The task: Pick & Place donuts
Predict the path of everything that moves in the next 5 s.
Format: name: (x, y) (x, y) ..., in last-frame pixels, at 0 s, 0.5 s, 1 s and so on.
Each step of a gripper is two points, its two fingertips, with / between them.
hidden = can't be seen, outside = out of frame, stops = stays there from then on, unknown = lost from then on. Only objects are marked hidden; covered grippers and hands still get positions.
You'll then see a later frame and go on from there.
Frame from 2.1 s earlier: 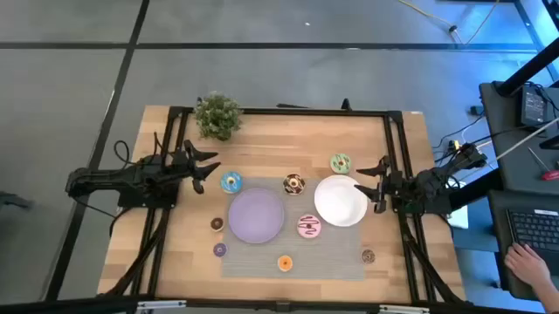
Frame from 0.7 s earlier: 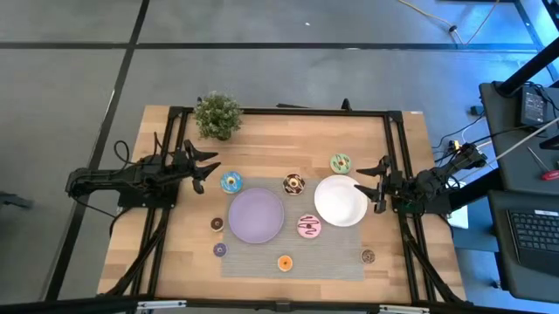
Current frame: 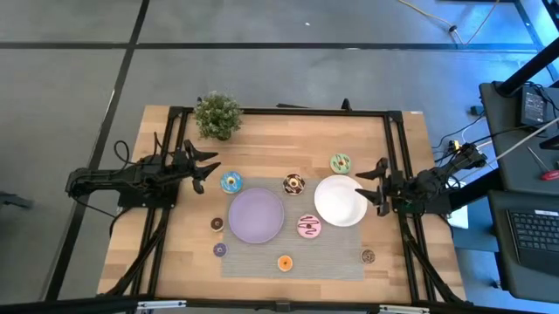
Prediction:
green frosted donut: (341, 163) (341, 163) (341, 163) (341, 163) (341, 163) (341, 163) (342, 164) (342, 167) (340, 179) (339, 189) (342, 194)
robot's left gripper: (219, 155)/(221, 162) (219, 155)/(221, 162) (219, 155)/(221, 162) (214, 147)/(216, 152) stops
robot's right gripper: (355, 190)/(355, 176) (356, 178)/(358, 165) (371, 142)/(376, 135) (359, 145)/(367, 141) (350, 153)/(359, 152) (340, 157)/(353, 155) (341, 166)/(354, 162) (345, 165)/(351, 163) (336, 166)/(339, 165) (340, 193)/(343, 191) (344, 195)/(350, 192)

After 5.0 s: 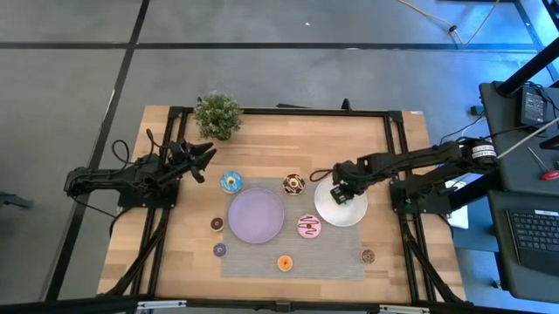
blue frosted donut: (231, 182) (231, 182) (231, 182) (231, 182) (231, 182) (231, 182) (231, 182) (231, 182) (235, 181) (256, 155) (280, 124)
robot's left gripper: (214, 144)/(216, 149) (214, 144)/(216, 149) (213, 144)/(216, 149) (220, 144)/(223, 151) (228, 165)/(231, 171) (227, 176)/(231, 181) (224, 177)/(229, 181) (224, 176)/(228, 179) (228, 178)/(229, 179) (260, 155)/(260, 155) (279, 119)/(279, 119)
robot's right gripper: (344, 195)/(349, 192) (344, 196)/(353, 192) (339, 196)/(349, 191) (340, 169)/(350, 163) (340, 157)/(351, 151) (337, 154)/(347, 148) (336, 154)/(347, 148) (336, 154)/(347, 147) (317, 153)/(325, 145) (297, 160)/(304, 150) (295, 141)/(305, 131)

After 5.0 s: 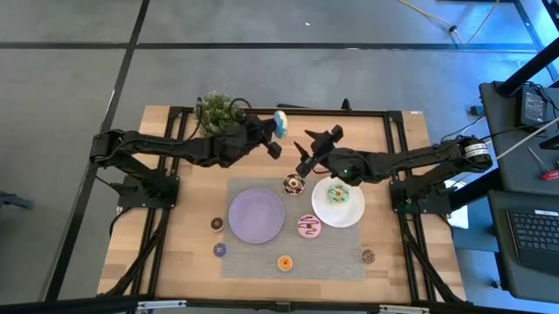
blue frosted donut: (280, 124) (282, 117) (283, 114) (283, 114) (284, 114) (285, 112) (286, 110) (303, 117) (321, 170) (332, 215) (329, 217)
robot's left gripper: (279, 119)/(279, 119) (282, 111)/(282, 112) (282, 109)/(283, 109) (282, 108)/(282, 109) (282, 108)/(282, 109) (282, 108)/(283, 109) (280, 108)/(285, 114) (268, 118)/(277, 129) (264, 118)/(273, 128) (269, 122)/(276, 132) (269, 122)/(276, 132)
robot's right gripper: (295, 141)/(305, 131) (292, 137)/(302, 127) (289, 132)/(299, 121) (283, 131)/(293, 120) (285, 128)/(290, 121) (287, 123)/(288, 123) (289, 121)/(290, 121) (309, 118)/(309, 118) (332, 187)/(332, 187) (339, 223)/(339, 223) (335, 219)/(335, 219)

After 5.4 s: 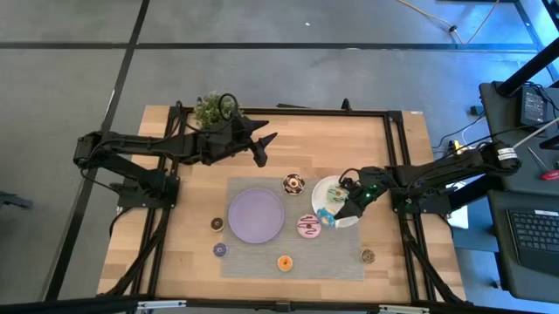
blue frosted donut: (327, 218) (328, 215) (330, 214) (331, 213) (331, 213) (334, 210) stops
robot's left gripper: (269, 122)/(276, 132) (269, 122)/(276, 132) (269, 122)/(276, 132) (269, 122)/(276, 132) (269, 123)/(276, 133) (265, 147)/(268, 158) (247, 170)/(250, 180) (222, 195)/(226, 204) (215, 208)/(220, 216) (209, 214)/(213, 220) (209, 216)/(212, 221)
robot's right gripper: (335, 218)/(335, 218) (337, 216)/(337, 215) (339, 215)/(340, 214) (340, 216)/(342, 213) (340, 213)/(343, 209) (345, 208)/(349, 203) (349, 206)/(353, 201) (348, 202)/(352, 198) stops

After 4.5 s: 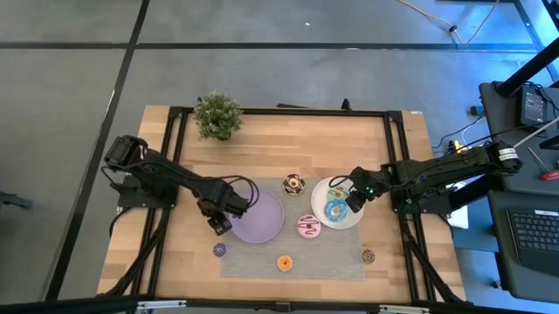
robot's left gripper: (209, 214)/(213, 220) (209, 216)/(212, 221) (215, 220)/(218, 224) (214, 221)/(217, 225) (215, 223)/(217, 224) (223, 215)/(224, 216) (252, 200)/(252, 201) (254, 201)/(254, 201) (253, 199)/(255, 202) (252, 201)/(254, 204) (239, 212)/(240, 216)
robot's right gripper: (348, 201)/(352, 197) (349, 201)/(354, 197) (350, 202)/(355, 197) (350, 202)/(355, 198) (348, 200)/(352, 195) (349, 195)/(354, 190) (317, 179)/(320, 173) (302, 188)/(305, 182) (282, 191)/(284, 184) (266, 206)/(267, 198) (271, 212)/(273, 204)

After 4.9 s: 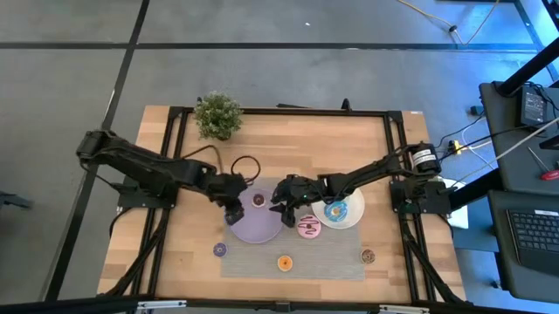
large patterned chocolate donut: hidden (293, 184) (293, 184) (293, 184) (293, 184) (294, 184) (302, 182) (328, 186) (347, 194) (359, 198) (354, 199)
robot's left gripper: (242, 206)/(243, 210) (230, 233)/(231, 238) stops
robot's right gripper: (270, 210)/(271, 203) (293, 207)/(296, 199) (297, 202)/(301, 195) (298, 181)/(306, 173) (296, 179)/(304, 171) (297, 183)/(304, 178) (300, 178)/(302, 176) (339, 186)/(340, 184) (358, 205)/(359, 204) (366, 194)/(367, 193) (356, 199)/(358, 197)

